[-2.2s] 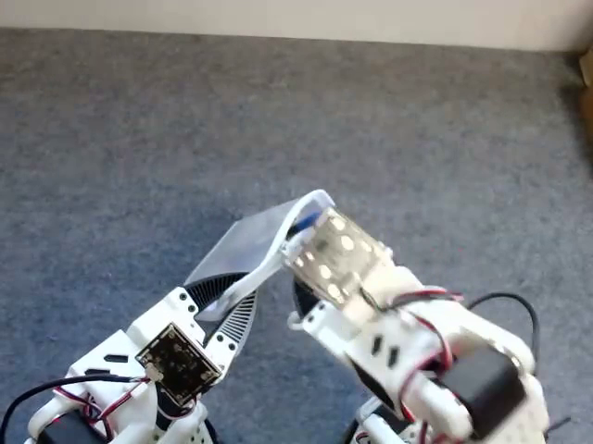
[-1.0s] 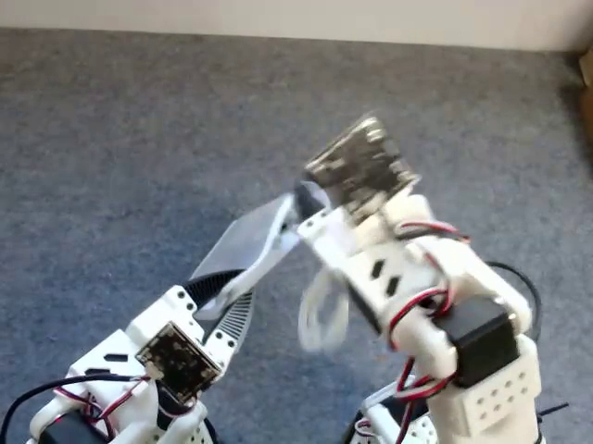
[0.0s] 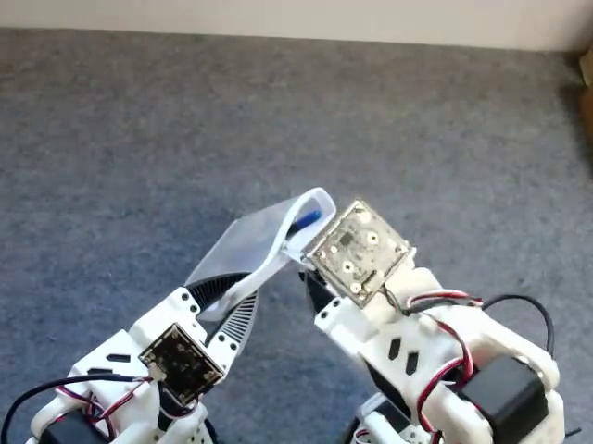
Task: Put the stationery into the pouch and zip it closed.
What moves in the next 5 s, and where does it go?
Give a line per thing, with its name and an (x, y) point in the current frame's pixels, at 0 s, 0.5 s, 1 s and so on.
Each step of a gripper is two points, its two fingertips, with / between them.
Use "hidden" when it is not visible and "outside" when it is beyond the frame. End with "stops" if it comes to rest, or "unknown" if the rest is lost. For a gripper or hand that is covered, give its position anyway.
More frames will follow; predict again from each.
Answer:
translucent zipper pouch: (255, 247) (254, 246) (255, 243) (258, 236) (262, 230) (261, 233) (261, 239) (263, 246) (265, 244) (263, 242) (260, 241)
white cable zipper pull: (324, 287) (310, 285) (321, 282) (344, 246) (355, 188) (361, 178) (366, 192) (353, 240) (359, 255) (367, 257) (365, 247)
blue pen: (279, 239) hidden hidden (276, 225) (276, 215) (277, 219) (278, 225) hidden hidden hidden hidden
left gripper: (252, 273)/(258, 278) (252, 272)/(258, 278) (252, 270)/(258, 275) (251, 265)/(257, 272) (248, 262)/(256, 272) (248, 265)/(255, 274) (247, 268)/(261, 281) (249, 269)/(282, 298) (261, 267)/(271, 281) (262, 267)/(266, 276) (258, 266)/(262, 276)
right gripper: (302, 258)/(312, 252) (290, 250)/(300, 244) (295, 234)/(304, 229) (315, 197)/(325, 193) (337, 155)/(347, 152) (348, 161)/(359, 157) (350, 199)/(364, 191) (319, 251)/(339, 239) (322, 280)/(353, 260) (375, 306)/(425, 281) (434, 296)/(496, 291)

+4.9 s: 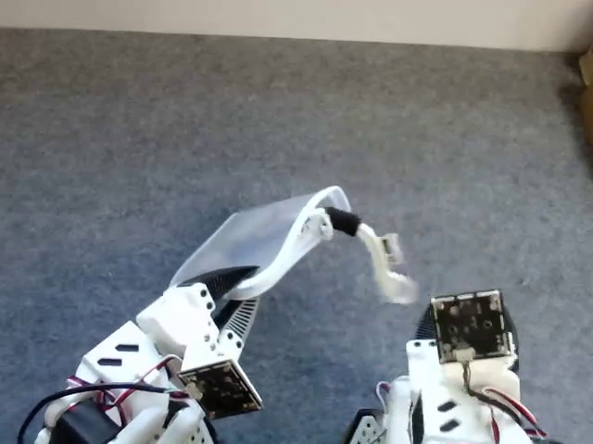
translucent zipper pouch: (260, 242) (258, 238) (256, 233) (253, 230) (249, 231) (245, 231) (243, 226) (243, 223) (249, 220) (256, 226) (264, 238)
white cable zipper pull: (371, 248) (344, 243) (318, 238) (301, 235) (299, 235) (297, 236) (294, 228) (295, 223) (313, 200) (315, 214) (341, 217)
left gripper: (259, 266)/(263, 277) (253, 262)/(258, 272) (247, 259)/(252, 267) (243, 256)/(249, 264) (243, 255)/(248, 264) (242, 255)/(248, 263) (239, 251)/(244, 259) (237, 248)/(243, 257) (240, 247)/(246, 256) (243, 254)/(249, 262) (243, 257)/(263, 280)
right gripper: (434, 299)/(496, 294) (438, 283)/(499, 277) (441, 267)/(501, 260) (418, 252)/(473, 242) (353, 237)/(398, 221) (287, 222)/(323, 200) (270, 211)/(291, 195) (270, 205)/(281, 196) (289, 174)/(298, 169) (332, 147)/(341, 143) (359, 183)/(370, 178)

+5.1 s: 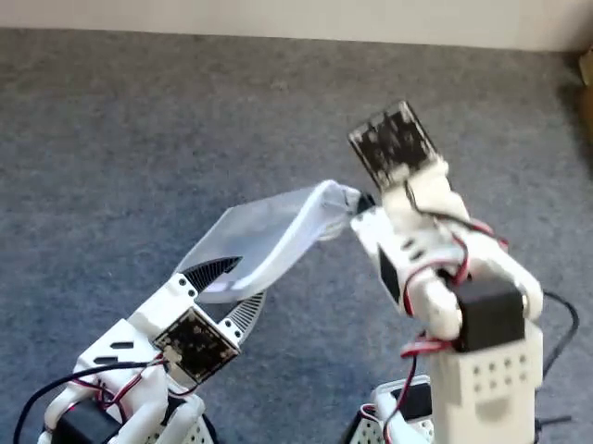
translucent zipper pouch: (266, 241) (263, 242) (261, 243) (259, 241) (262, 249) (279, 313) stops
white cable zipper pull: (348, 216) (356, 234) (364, 253) (368, 267) (367, 280) (371, 307) stops
green and white glue stick: hidden hidden hidden (248, 226) hidden (249, 273) stops
left gripper: (243, 257)/(266, 284) (230, 252)/(267, 284) (217, 247)/(267, 285) (196, 242)/(259, 275) (159, 239)/(229, 251) (113, 235)/(172, 225) (124, 204)/(130, 204) (135, 214)/(141, 214) (144, 253)/(151, 253) (149, 303)/(157, 303) (150, 310)/(158, 310)
right gripper: (362, 192)/(374, 188) (365, 206)/(392, 198) (369, 219)/(411, 208) (371, 227)/(422, 214) (374, 226)/(426, 215) (387, 222)/(430, 218) (381, 221)/(389, 221) (368, 239)/(375, 238) (365, 270)/(373, 268) (367, 303)/(375, 301) (367, 306)/(375, 304)

